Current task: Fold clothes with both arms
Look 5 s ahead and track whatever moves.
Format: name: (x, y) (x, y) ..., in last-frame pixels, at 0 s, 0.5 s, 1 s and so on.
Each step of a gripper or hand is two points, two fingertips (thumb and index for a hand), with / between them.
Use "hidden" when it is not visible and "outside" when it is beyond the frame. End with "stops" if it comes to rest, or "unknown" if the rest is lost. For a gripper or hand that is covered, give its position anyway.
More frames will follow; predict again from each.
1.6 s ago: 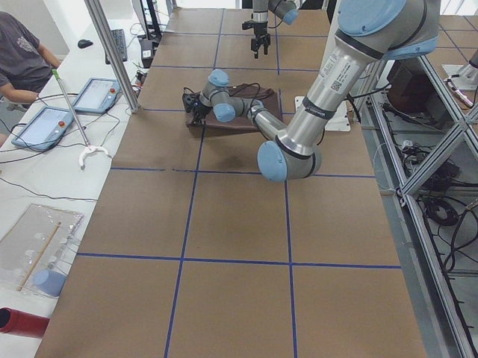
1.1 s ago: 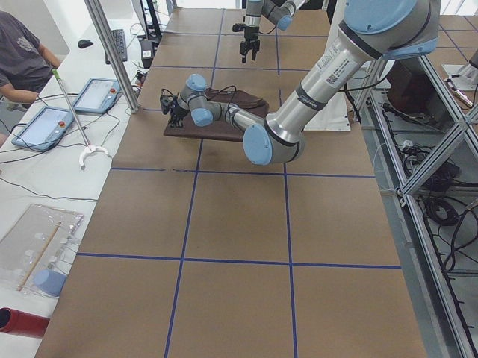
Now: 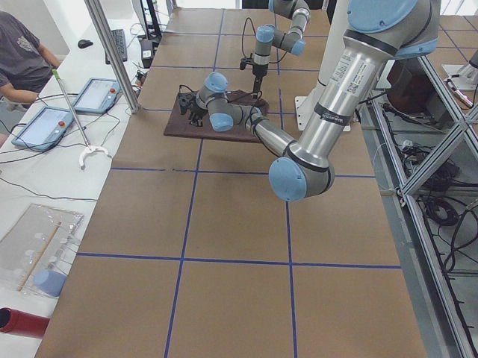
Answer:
robot's left gripper: (191, 123)/(190, 120) (191, 124)/(190, 120) (191, 124)/(190, 120) (191, 123)/(190, 119) (192, 122)/(191, 118) (193, 120)/(192, 116) (193, 118)/(192, 114) (195, 113)/(194, 109) stops
robot's right gripper: (255, 99)/(258, 92) (258, 105)/(257, 99) (259, 106)/(258, 100) (259, 103)/(259, 103) (262, 97)/(262, 97) (266, 97)/(266, 93) (265, 97)/(267, 90) (257, 98)/(266, 94) (256, 101)/(264, 97) (257, 101)/(264, 97) (261, 101)/(262, 100)

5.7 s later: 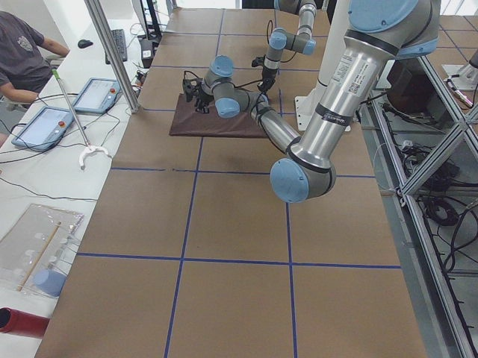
robot's left gripper: (197, 111)/(196, 107) (198, 110)/(197, 106) (198, 110)/(197, 106) (198, 110)/(197, 106) (198, 109)/(197, 105) (200, 108)/(199, 103) (221, 108)/(219, 103) (254, 123)/(251, 118) (271, 134)/(266, 128) (275, 136)/(270, 130) (275, 135)/(271, 129)

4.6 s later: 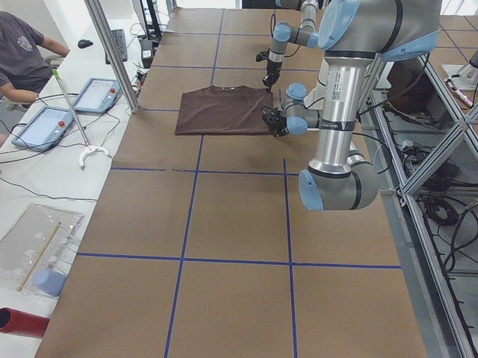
dark brown T-shirt: (226, 111) (226, 111) (226, 111) (226, 110) (227, 109) (226, 108) (224, 108) (223, 107) (220, 107) (218, 108) (217, 108)
robot's left gripper: (275, 136)/(270, 130) (275, 135)/(271, 129) (274, 135)/(271, 131) (272, 130)/(272, 130) (271, 124)/(271, 123) (275, 113)/(274, 113) (257, 103)/(257, 103) (234, 101)/(234, 101) (222, 106)/(222, 106) (200, 112)/(200, 112) (179, 121)/(178, 113)
robot's right gripper: (268, 92)/(268, 92) (268, 92)/(268, 92) (267, 92)/(268, 92) (267, 92)/(268, 92) (268, 89)/(268, 89) (272, 79)/(272, 79) (263, 71)/(263, 71) (238, 70)/(238, 70) (224, 73)/(224, 73) (211, 79)/(212, 79) (187, 75)/(194, 72)

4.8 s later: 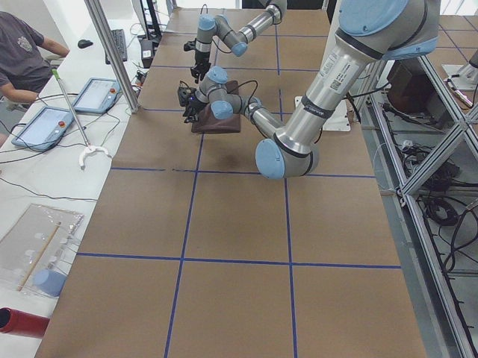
robot's left gripper: (186, 122)/(185, 117) (178, 120)/(176, 110) (170, 139)/(172, 129) (154, 186)/(161, 175) (161, 227)/(172, 204) (184, 242)/(190, 216) (187, 249)/(193, 222) (192, 263)/(196, 237) (201, 265)/(206, 239) (214, 264)/(219, 238) (211, 258)/(217, 232)
robot's right gripper: (197, 83)/(202, 81) (183, 66)/(192, 62) (186, 45)/(193, 41) (198, 15)/(200, 10) (223, 5)/outside (228, 8)/(228, 3) (229, 13)/(228, 7) (229, 15)/(228, 9) stops

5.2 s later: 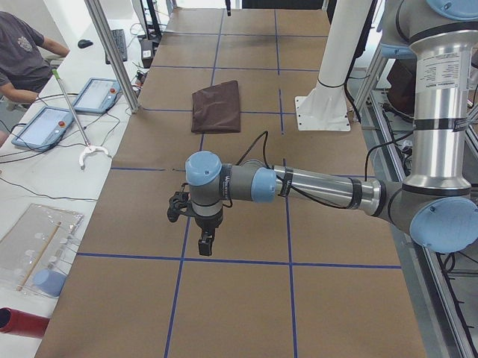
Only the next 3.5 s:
human hand on the left: (39, 95)/(40, 99) (39, 95)/(40, 99) (39, 95)/(40, 99) (39, 95)/(40, 99) (39, 95)/(40, 99) (39, 94)/(40, 98) (46, 83)/(47, 87) (49, 77)/(51, 81)
robot's left gripper: (208, 254)/(215, 229) (210, 255)/(217, 230) (212, 257)/(218, 232) (213, 256)/(219, 230) (214, 252)/(220, 226) (215, 250)/(221, 224) (216, 251)/(221, 225) (214, 245)/(220, 220)

